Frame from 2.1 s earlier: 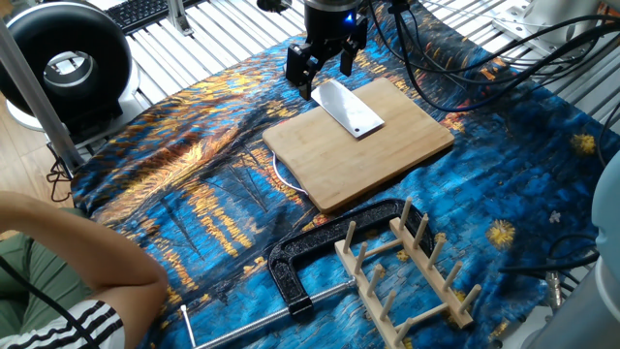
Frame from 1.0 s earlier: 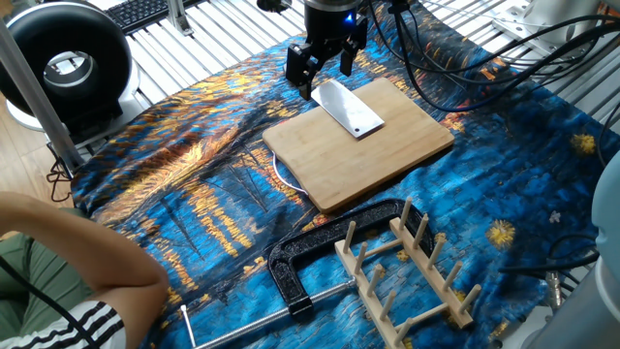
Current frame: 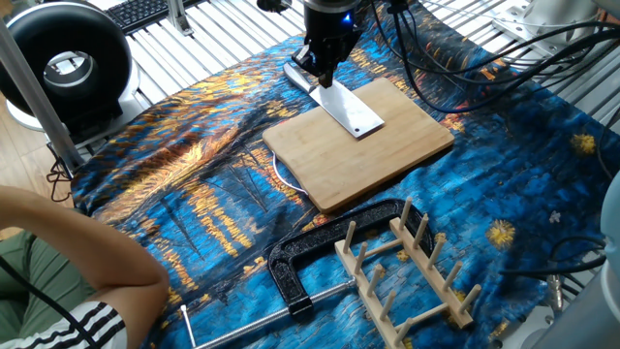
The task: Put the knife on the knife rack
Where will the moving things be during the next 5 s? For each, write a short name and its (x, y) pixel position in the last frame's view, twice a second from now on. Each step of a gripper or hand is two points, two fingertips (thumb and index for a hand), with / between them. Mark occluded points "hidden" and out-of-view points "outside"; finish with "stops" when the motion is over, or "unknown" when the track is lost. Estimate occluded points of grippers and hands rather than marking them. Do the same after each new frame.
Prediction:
gripper: (325, 85)/(326, 85) (324, 87)/(324, 86) (324, 87)/(325, 86) (324, 87)/(324, 87) (329, 84)/(330, 84) (326, 85)/(327, 84) (318, 90)/(330, 80) (315, 96)/(326, 86) (318, 96)/(331, 84) (308, 89)/(323, 74) (298, 80)/(311, 65)

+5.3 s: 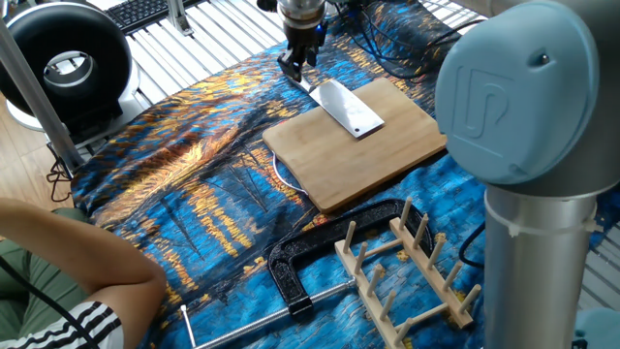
gripper: (298, 80)/(312, 65) (302, 79)/(317, 64) (299, 79)/(316, 66) (300, 80)/(316, 67) (303, 82)/(321, 68) (301, 87)/(319, 74) (299, 95)/(316, 82) (301, 99)/(319, 86) (306, 101)/(323, 87) (309, 101)/(326, 87) (311, 102)/(328, 88)

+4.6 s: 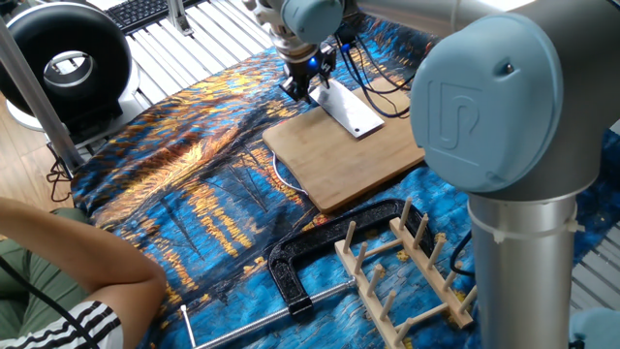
steel cleaver knife: (337, 103) (337, 103) (337, 103) (337, 103) (336, 103) (335, 104) (336, 103) (336, 103) (333, 106) (331, 108) (366, 92)
gripper: (309, 101)/(326, 87) (311, 102)/(328, 88) (312, 104)/(329, 89) (309, 107)/(326, 93) (308, 109)/(325, 95) (313, 104)/(330, 90) (314, 103)/(331, 87) (312, 106)/(330, 91) (310, 110)/(329, 95) (320, 107)/(333, 96) (332, 94)/(332, 94)

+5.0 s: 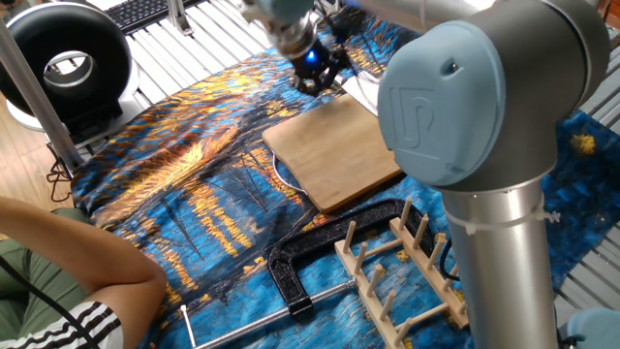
steel cleaver knife: (366, 92) (367, 92) (368, 93) (368, 93) (368, 93) (368, 93) (370, 94) (371, 93) (378, 88) (383, 81) (381, 68)
gripper: (333, 91)/(334, 91) (341, 75)/(344, 71) (336, 83)/(353, 63) (341, 88)/(358, 67) (342, 91)/(358, 70) (344, 94)/(360, 74) (349, 93)/(364, 73) (349, 93)/(362, 75) (350, 89)/(357, 80) (358, 70)/(359, 69) (368, 57)/(368, 56)

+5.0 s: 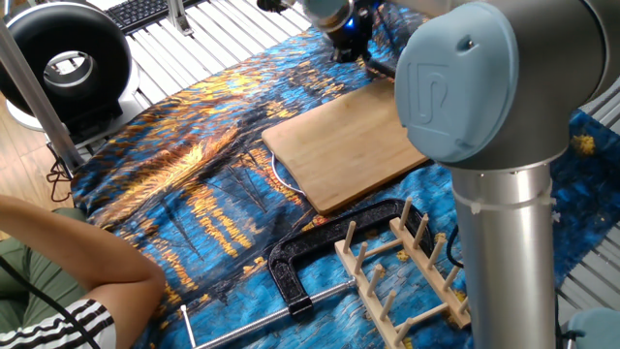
steel cleaver knife: (381, 68) (377, 61) (371, 63) (362, 77) (347, 87) (332, 92) (318, 89) (314, 86) (316, 85) (315, 83) (312, 81)
human hand: outside outside outside outside (96, 242)/(108, 238) (114, 243)/(125, 241) stops
gripper: (368, 57)/(368, 57) (369, 52)/(370, 51) (359, 55)/(359, 54) (350, 63)/(350, 63) (336, 73)/(336, 73) (317, 76)/(318, 76) (304, 72)/(304, 72) (300, 70)/(301, 69) (303, 68)/(304, 68) (304, 68)/(305, 68) (298, 66)/(299, 66)

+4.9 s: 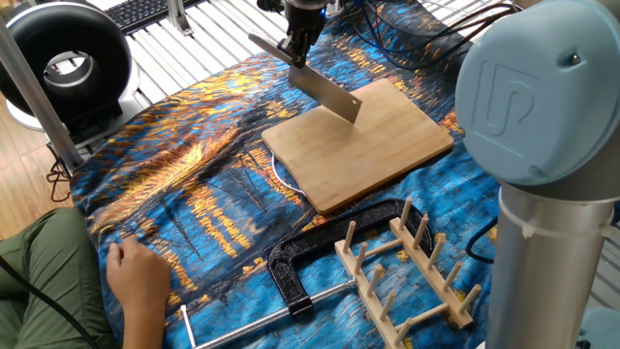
steel cleaver knife: (311, 81) (317, 80) (325, 80) (307, 84) (300, 86) (310, 101) (314, 109) (307, 106) (306, 107) (328, 129) (325, 139)
black C-clamp: (310, 271) (310, 271) (310, 271) (310, 271) (310, 271) (310, 271) (310, 271) (310, 271) (309, 270) (304, 266) (295, 247)
wooden peg rack: (407, 276) (407, 276) (407, 276) (407, 276) (407, 276) (407, 276) (407, 276) (407, 276) (405, 276) (398, 272) (386, 252)
human hand: (113, 244)/(123, 242) (113, 244)/(123, 242) (113, 244)/(123, 242) (113, 244)/(123, 242) (113, 244)/(123, 242) (113, 244)/(123, 242) (198, 290)/(239, 287) (227, 309)/(280, 310) (232, 313)/(287, 318) (227, 306)/(281, 312) (218, 286)/(274, 289)
gripper: (298, 66)/(299, 66) (303, 65)/(303, 65) (309, 61)/(309, 61) (293, 69)/(294, 69) (281, 72)/(281, 72) (291, 86)/(291, 86) (305, 99)/(305, 99) (291, 91)/(291, 90) (299, 97)/(299, 96) (322, 121)/(322, 120) (321, 130)/(321, 129)

